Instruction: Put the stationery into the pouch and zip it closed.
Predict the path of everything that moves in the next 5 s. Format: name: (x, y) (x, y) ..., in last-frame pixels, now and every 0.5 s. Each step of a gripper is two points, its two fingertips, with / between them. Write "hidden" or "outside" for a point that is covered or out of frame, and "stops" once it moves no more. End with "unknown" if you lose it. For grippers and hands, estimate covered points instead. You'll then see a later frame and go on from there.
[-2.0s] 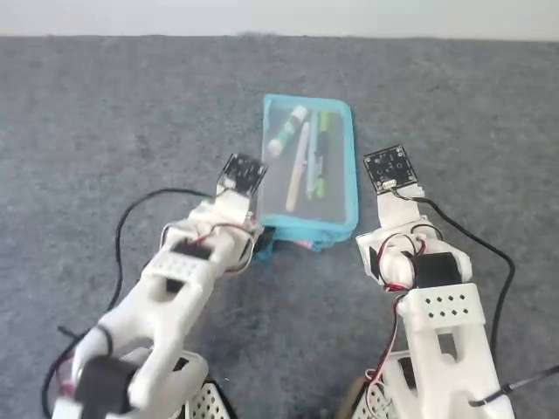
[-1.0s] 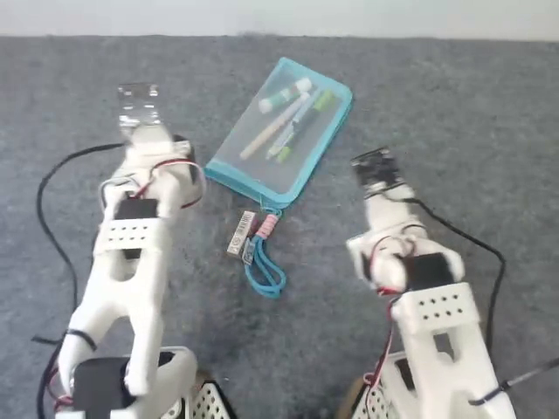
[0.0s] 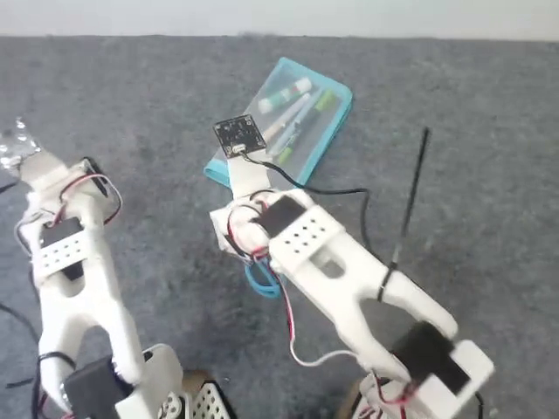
blue mesh zipper pouch: (280, 134) (280, 134) (280, 134) (280, 134) (280, 134) (280, 134) (280, 134) (280, 134) (283, 131) (297, 120) (314, 111)
pink eraser with barcode label: hidden hidden hidden hidden hidden hidden hidden (336, 180) (338, 214) (338, 219) (339, 228)
left gripper: (73, 162)/(86, 158) (75, 164)/(88, 160) (75, 164)/(88, 160) (75, 164)/(88, 160) (75, 164)/(88, 160) (88, 160)/(102, 156) (136, 161)/(153, 166) (184, 163)/(204, 177) (200, 160)/(215, 173) (219, 144)/(227, 151) (248, 135)/(255, 141)
right gripper: (239, 226)/(260, 220) (235, 230)/(261, 225) (230, 232)/(256, 228) (231, 236)/(256, 232) (234, 240)/(252, 235) (236, 241)/(251, 236) (283, 211)/(298, 206) (331, 189)/(346, 185) (332, 220)/(347, 216) (332, 225)/(348, 220) (338, 230)/(355, 226)

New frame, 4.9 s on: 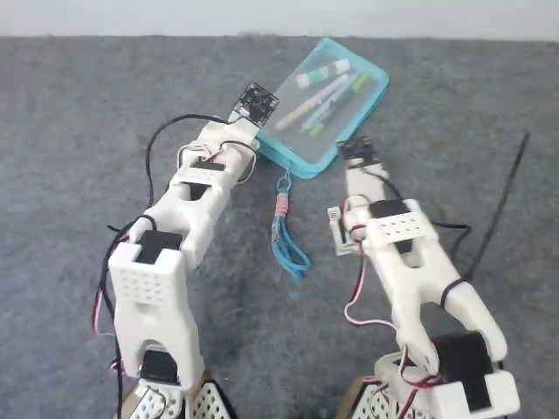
blue mesh zipper pouch: (317, 110) (300, 113) (271, 138) (279, 155) (282, 149) (284, 143) (293, 131) (290, 129) (254, 146) (252, 149) (252, 149)
left gripper: (252, 135)/(259, 142) (234, 132)/(242, 137) (210, 155)/(219, 160) (185, 179)/(198, 182) (204, 182)/(217, 187) (223, 184)/(235, 193) (245, 176)/(252, 182) (236, 166)/(244, 171) (200, 171)/(209, 174) (197, 175)/(206, 177) (198, 175)/(206, 178)
right gripper: (335, 232)/(351, 228) (352, 222)/(370, 219) (352, 222)/(370, 219) (341, 226)/(358, 222) (343, 226)/(360, 222) (346, 227)/(363, 222) (348, 229)/(364, 224) (348, 230)/(364, 226) (335, 230)/(354, 224) (331, 236)/(352, 230) (332, 235)/(352, 230)

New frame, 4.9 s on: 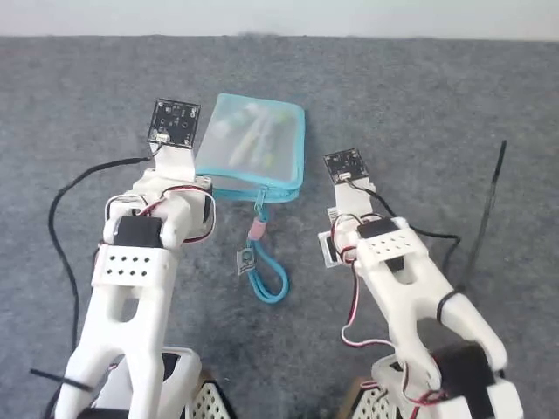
blue mesh zipper pouch: (252, 149) (252, 150) (279, 146) (286, 144) (287, 144) (281, 143) (279, 144) (270, 143) (257, 143) (249, 143) (249, 143)
pink eraser with barcode label: (339, 229) (337, 229) (380, 199) (305, 216) hidden hidden (298, 262) stops
left gripper: (197, 175)/(206, 177) (198, 178)/(207, 181) (231, 179)/(240, 182) (239, 178)/(247, 181) (240, 178)/(249, 181) (238, 177)/(247, 180) (240, 179)/(249, 182) (219, 178)/(228, 180) (201, 178)/(210, 179) (192, 177)/(201, 179) (192, 177)/(201, 179)
right gripper: (332, 235)/(353, 230) (332, 236)/(347, 231) (374, 212)/(391, 208) (302, 227)/(317, 219) (275, 194)/(289, 186) (273, 176)/(287, 170) (277, 162)/(293, 157) (289, 229)/(307, 219) (292, 262)/(311, 250) (290, 268)/(308, 257) (291, 267)/(305, 258)

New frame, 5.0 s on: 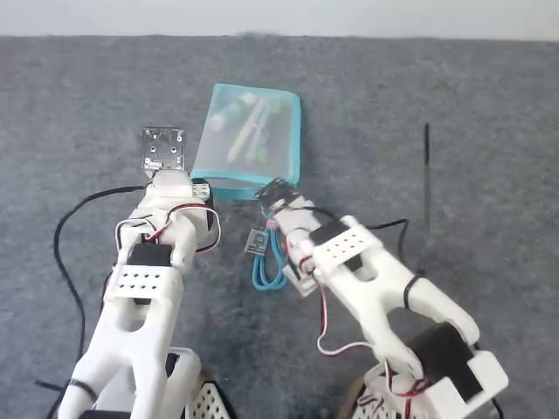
blue mesh zipper pouch: (249, 143) (250, 143) (271, 141) (271, 141) (271, 141) (269, 141) (267, 140) stops
pink eraser with barcode label: (296, 260) (315, 217) (268, 219) hidden hidden hidden hidden (251, 129) stops
left gripper: (192, 177)/(201, 179) (194, 177)/(203, 179) (224, 175)/(233, 178) stops
right gripper: (291, 267)/(305, 258) (313, 229)/(327, 220) (266, 230)/(280, 221) (260, 194)/(274, 186) (257, 176)/(271, 169) (259, 160)/(280, 154) (279, 143)/(298, 137) (297, 143)/(315, 136) (309, 211)/(328, 201) (324, 184)/(347, 151) (318, 177)/(331, 138)

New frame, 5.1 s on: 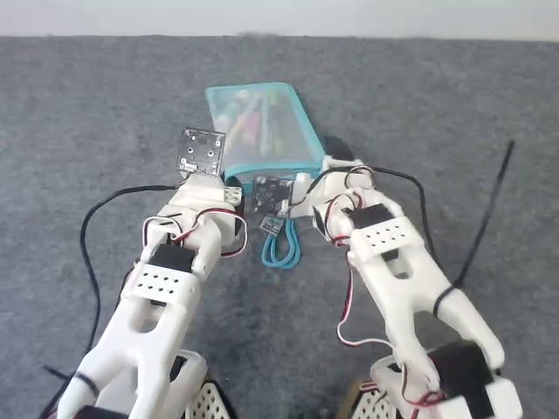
blue mesh zipper pouch: (265, 139) (265, 139) (268, 136) (266, 130) (261, 134) (249, 150) (243, 160) (241, 166) (247, 165) (253, 164) (265, 166)
pink eraser with barcode label: (251, 129) (251, 129) (256, 124) hidden hidden hidden hidden hidden hidden hidden (290, 147)
left gripper: (225, 174)/(234, 176) (225, 174)/(234, 176) (222, 168)/(231, 170) (162, 167)/(191, 164) (186, 176)/(230, 183) (231, 188)/(281, 204) (223, 185)/(254, 195) (203, 180)/(215, 182) (189, 179)/(201, 181) (175, 178)/(187, 179) (178, 179)/(190, 181)
right gripper: (316, 177)/(326, 137) (312, 172)/(316, 155) (310, 166)/(315, 156) (304, 159)/(311, 151) (302, 159)/(309, 152) (289, 174)/(297, 167) (283, 187)/(291, 180) (288, 197)/(296, 190) (326, 194)/(337, 188) (364, 192)/(377, 186) (387, 191)/(402, 186)

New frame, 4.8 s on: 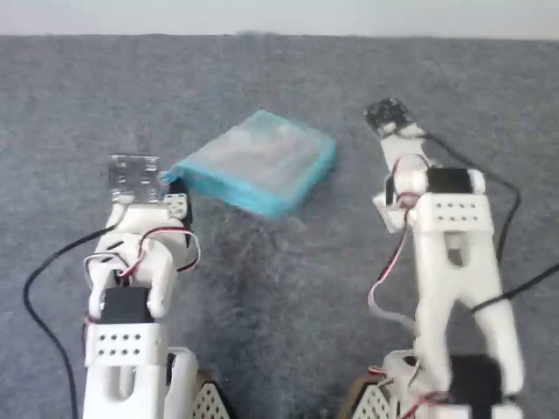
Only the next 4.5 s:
blue mesh zipper pouch: (257, 164) (278, 169) (307, 183) (332, 200) stops
pink eraser with barcode label: (284, 148) (300, 144) (317, 144) (328, 148) stops
left gripper: (167, 177)/(178, 178) (196, 183)/(207, 185) (231, 197)/(257, 208) (237, 202)/(286, 219) (193, 182)/(244, 189) (187, 187)/(238, 191) (189, 217)/(237, 221) (150, 264)/(170, 258) stops
right gripper: (387, 190)/(402, 185) (386, 192)/(402, 187) (386, 193)/(402, 188) (387, 194)/(403, 189) (391, 203)/(405, 198) (387, 242)/(398, 238) (380, 265)/(390, 262) (378, 278)/(389, 275) stops

